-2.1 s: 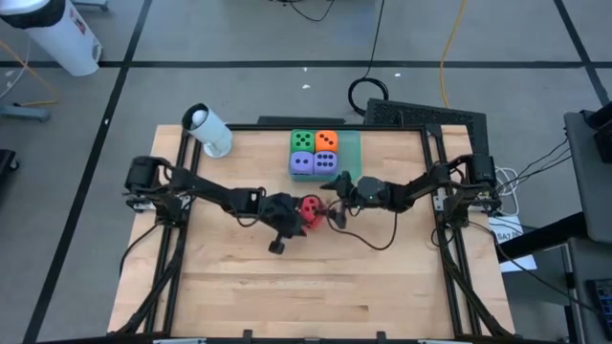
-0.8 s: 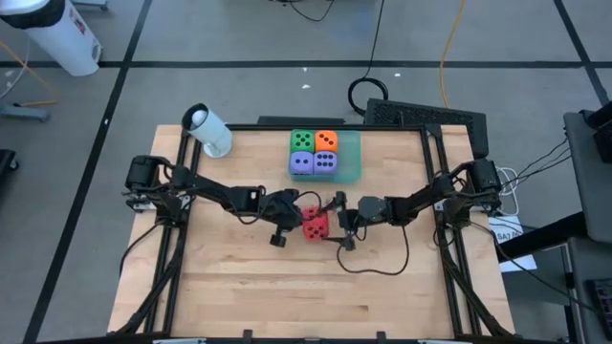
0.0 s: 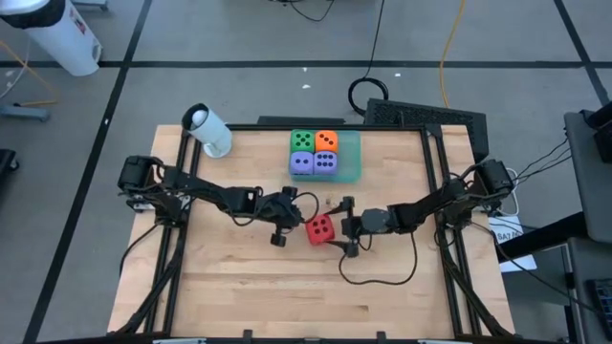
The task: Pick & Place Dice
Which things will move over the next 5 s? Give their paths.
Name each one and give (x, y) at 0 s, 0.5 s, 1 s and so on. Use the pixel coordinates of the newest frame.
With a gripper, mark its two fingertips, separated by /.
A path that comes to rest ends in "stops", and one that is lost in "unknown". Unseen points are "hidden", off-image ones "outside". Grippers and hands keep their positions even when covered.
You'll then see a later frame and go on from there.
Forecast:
large red die: (319, 229) (319, 227) (321, 219) (322, 211) (328, 197) (339, 175) (345, 161) stops
robot's left gripper: (303, 219)/(303, 220) (305, 219)/(305, 219) (306, 220)/(306, 220) (305, 215)/(305, 215) (292, 210)/(292, 211) (291, 209)/(291, 209) (291, 208)/(291, 209) (291, 210)/(291, 211) (292, 213)/(292, 213) (292, 212)/(292, 213) (296, 208)/(296, 208)
robot's right gripper: (325, 240)/(324, 214) (322, 234)/(320, 209) (323, 237)/(320, 213) (322, 232)/(320, 210) (338, 191)/(343, 168) (350, 167)/(355, 146) (347, 172)/(351, 152) (347, 172)/(352, 151) (345, 174)/(349, 151) (344, 168)/(349, 144) (342, 158)/(344, 149)

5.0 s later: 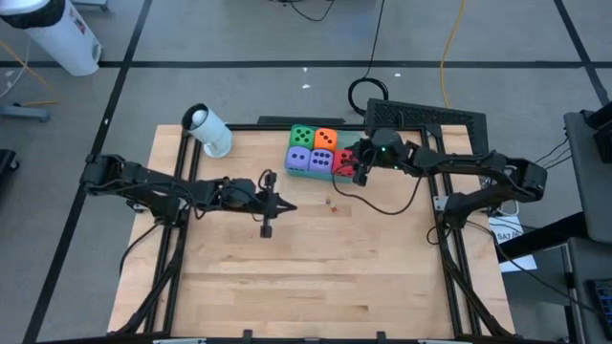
robot's left gripper: (296, 208)/(296, 208) (297, 201)/(297, 202) (297, 202)/(297, 202) (296, 200)/(296, 201) (291, 178)/(291, 179) (267, 157)/(267, 157) (278, 161)/(278, 161) (284, 165)/(284, 165) (289, 176)/(290, 176) (287, 179)/(287, 179) (279, 173)/(280, 173)
robot's right gripper: (342, 158)/(344, 149) (340, 161)/(340, 160) (342, 162)/(342, 162) (339, 160)/(339, 160) (340, 154)/(341, 150) (362, 148)/(362, 148) (364, 157)/(364, 157) (360, 160)/(360, 160) (355, 167)/(355, 167) stops

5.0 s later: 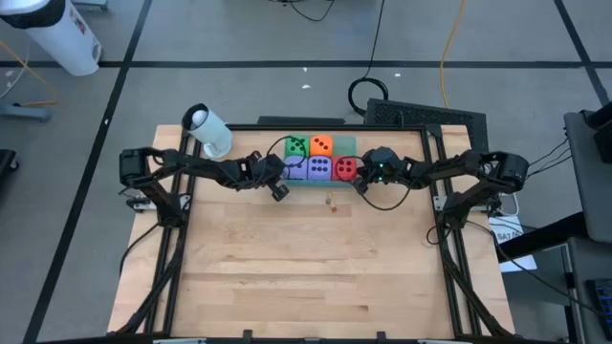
tiny red die: (334, 209) (334, 209) (334, 209) (334, 209) (334, 209) (334, 209) (334, 209) (334, 209) (334, 209) (340, 183) (346, 157)
robot's left gripper: (279, 173)/(280, 173) (270, 169)/(270, 169) (259, 183)/(259, 184) stops
robot's right gripper: (354, 170)/(354, 170) (359, 172)/(359, 172) (349, 193)/(349, 193) (338, 217)/(340, 208) (334, 217)/(339, 206) (331, 216)/(336, 206) (334, 211)/(336, 206) (334, 211)/(336, 207) (331, 214)/(333, 210) (334, 200)/(335, 196) (352, 151)/(354, 148)

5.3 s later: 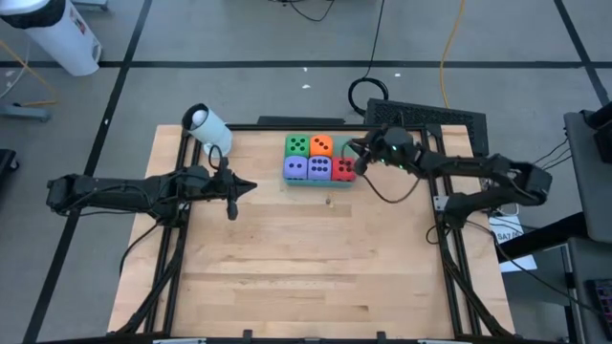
robot's right gripper: (349, 143)/(351, 140) (339, 139)/(341, 136) (336, 144)/(340, 138) (332, 141)/(338, 133) (330, 160)/(330, 159) (339, 179)/(339, 178) (344, 199)/(344, 199) (329, 205)/(329, 205) (329, 205)/(329, 205) (330, 204)/(331, 200) (330, 209)/(334, 198)

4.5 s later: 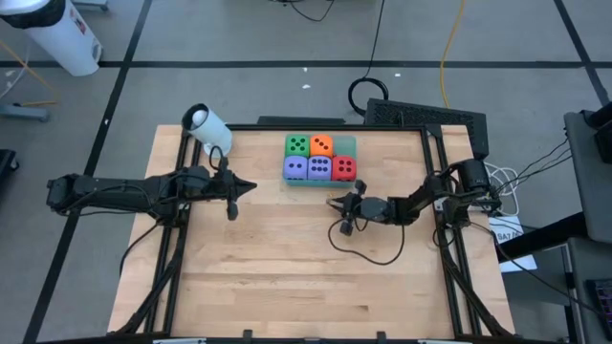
robot's right gripper: (330, 204)/(331, 200) (330, 209)/(334, 198) (330, 210)/(335, 197) (325, 211)/(330, 198) (329, 211)/(333, 201) (328, 211)/(331, 202) (329, 207)/(331, 203) (327, 208)/(328, 205) (339, 187)/(340, 183) (362, 186)/(362, 182) (373, 185)/(373, 182)

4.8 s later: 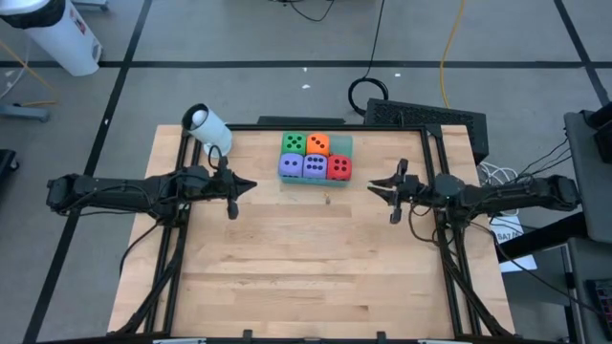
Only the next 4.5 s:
robot's right gripper: (369, 185)/(370, 182) (374, 185)/(374, 182) (367, 184)/(367, 181) (338, 159)/(340, 156) (339, 137)/(340, 134) (340, 136)/(341, 133) (337, 141)/(340, 135) (335, 145)/(339, 133) (331, 150)/(333, 135) (330, 147)/(330, 141)

